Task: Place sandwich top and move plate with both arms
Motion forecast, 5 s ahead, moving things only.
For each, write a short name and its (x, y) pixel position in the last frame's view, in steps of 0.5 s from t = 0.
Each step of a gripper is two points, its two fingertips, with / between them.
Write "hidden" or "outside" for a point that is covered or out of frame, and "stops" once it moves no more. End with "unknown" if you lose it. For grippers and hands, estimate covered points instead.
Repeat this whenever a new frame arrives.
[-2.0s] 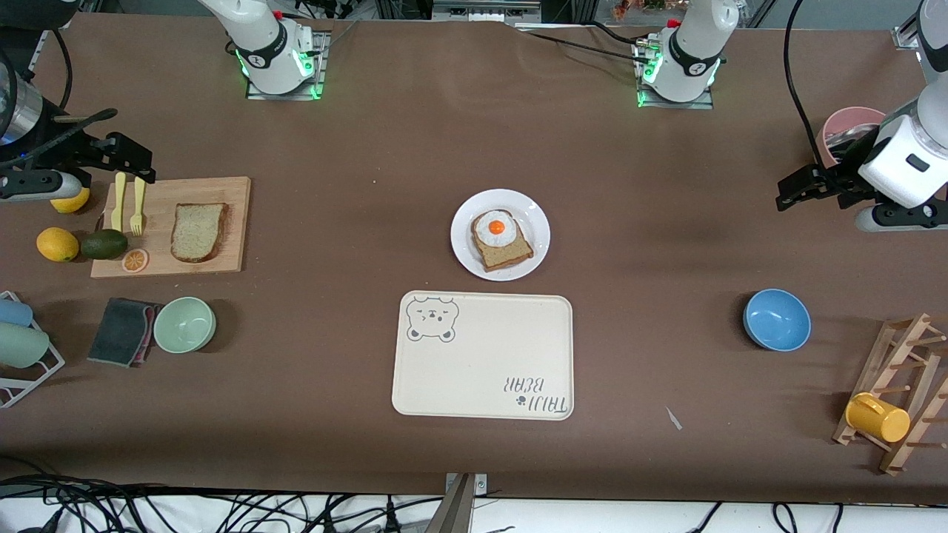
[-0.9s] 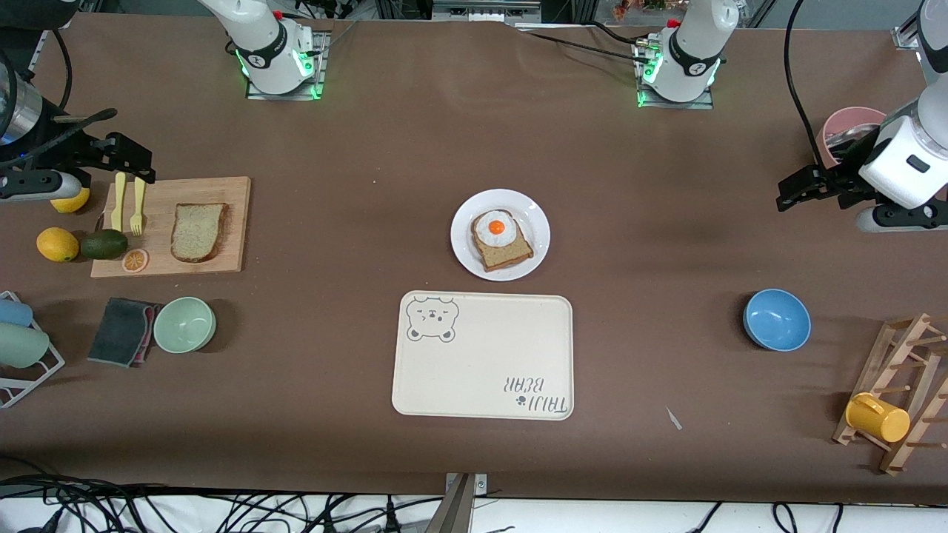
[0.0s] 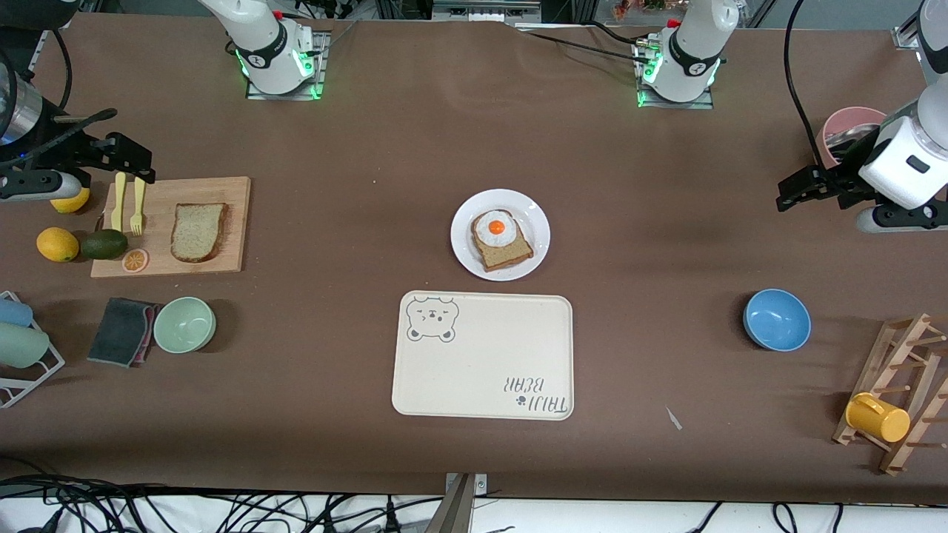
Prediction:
robot's right gripper: (91, 182)/(150, 178) (96, 183)/(154, 179) (121, 197)/(177, 194) (163, 225)/(212, 225) (193, 235)/(236, 237) (203, 236)/(233, 237) (205, 234)/(228, 236) (213, 235)/(216, 236) (202, 241)/(205, 241) (221, 246)/(224, 246) (302, 242)/(305, 242)

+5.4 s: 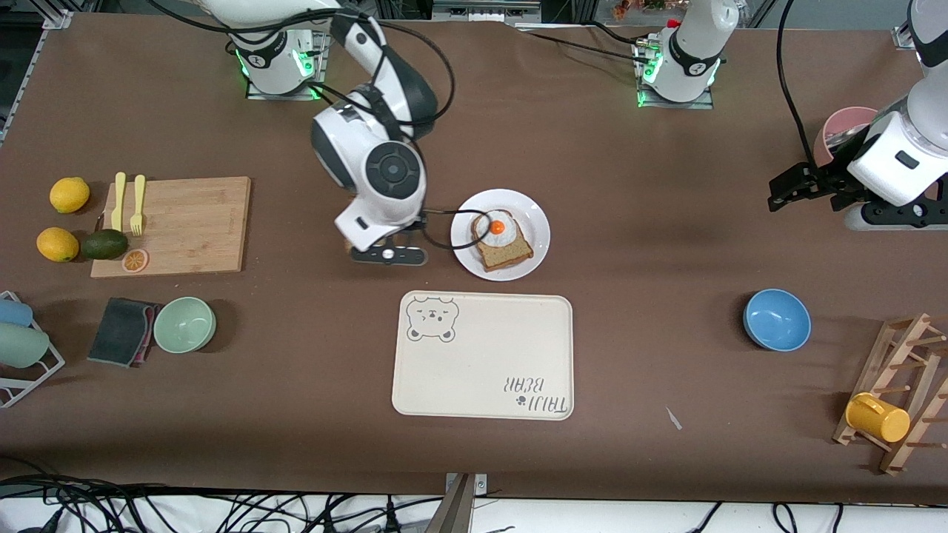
plain bread slice: hidden (461, 238) (492, 234) (498, 229) stops
robot's left gripper: (771, 205)/(829, 205) (777, 207)/(834, 206) (777, 209)/(834, 207) (778, 209)/(835, 207) (776, 212)/(833, 210) (770, 225)/(825, 223) (747, 238)/(799, 237) (722, 258)/(770, 257) (690, 266)/(735, 267) (643, 269)/(684, 271) (583, 254)/(619, 258)
robot's right gripper: (386, 228)/(389, 228) (473, 238)/(476, 239) (508, 231)/(511, 232) (504, 228)/(521, 230) (457, 248)/(499, 254) (323, 262)/(371, 260) (156, 257)/(207, 248) (103, 224)/(160, 218) (82, 198)/(136, 197) (71, 166)/(126, 166) (68, 169)/(124, 166)

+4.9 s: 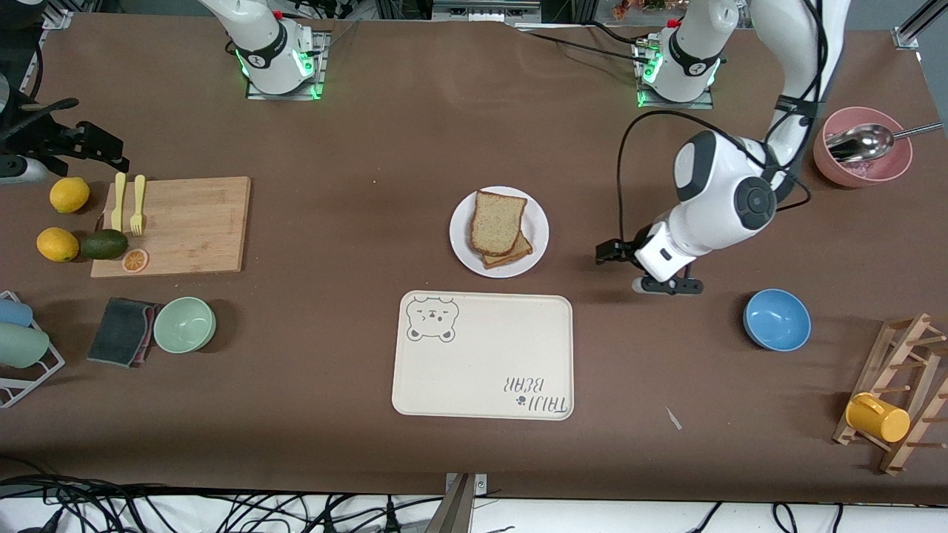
robot's left gripper: (598, 260)/(636, 263) (562, 245)/(595, 252) (540, 232)/(566, 241) (534, 224)/(556, 236) (532, 221)/(552, 233) (525, 220)/(544, 230) (527, 221)/(538, 228) (529, 223)/(535, 226) (525, 222)/(530, 225) stops

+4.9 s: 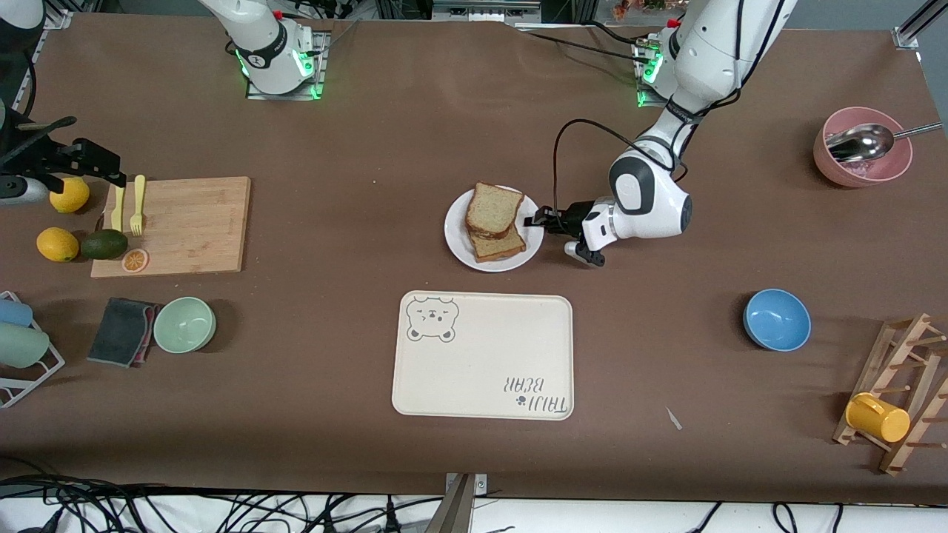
plain bread slice: (493, 210) (498, 213) (498, 218) (497, 227) (496, 238) (490, 258) (475, 292) (468, 322) (461, 335) stops
white round plate: (495, 228) (499, 231) (500, 234) (501, 243) (502, 253) (500, 273) (493, 301) (488, 331) (481, 343) stops
toasted sandwich base slice: (496, 235) (500, 238) (502, 242) (503, 251) (505, 262) (504, 284) (500, 313) (495, 343) (489, 354) stops
fried egg: hidden hidden hidden hidden hidden hidden (487, 303) (484, 330) (477, 342) stops
robot's left gripper: (524, 223)/(526, 224) (528, 224)/(530, 224) (528, 224)/(530, 224) (528, 228)/(530, 228) (531, 238)/(532, 238) (530, 251)/(531, 251) (522, 279)/(523, 279) (517, 304)/(518, 304) (506, 317)/(507, 316) (507, 323)/(508, 323) (504, 324)/(510, 321)

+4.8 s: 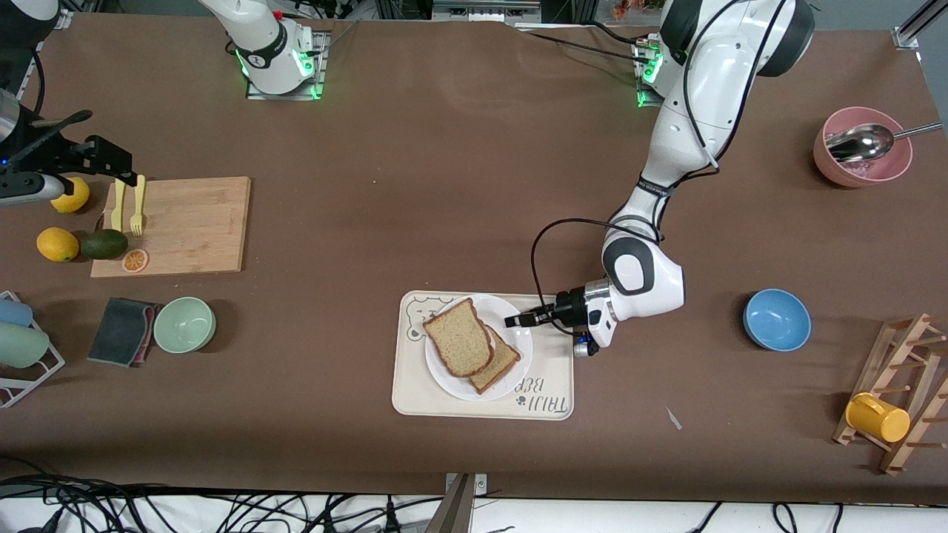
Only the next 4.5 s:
robot's left gripper: (504, 323)/(506, 322) (508, 329)/(520, 324) (539, 323)/(556, 322) (589, 284)/(616, 292) (625, 244)/(662, 254) (688, 204)/(733, 216) (741, 178)/(794, 189) (759, 175)/(816, 182) (770, 173)/(828, 180) (773, 174)/(831, 180)

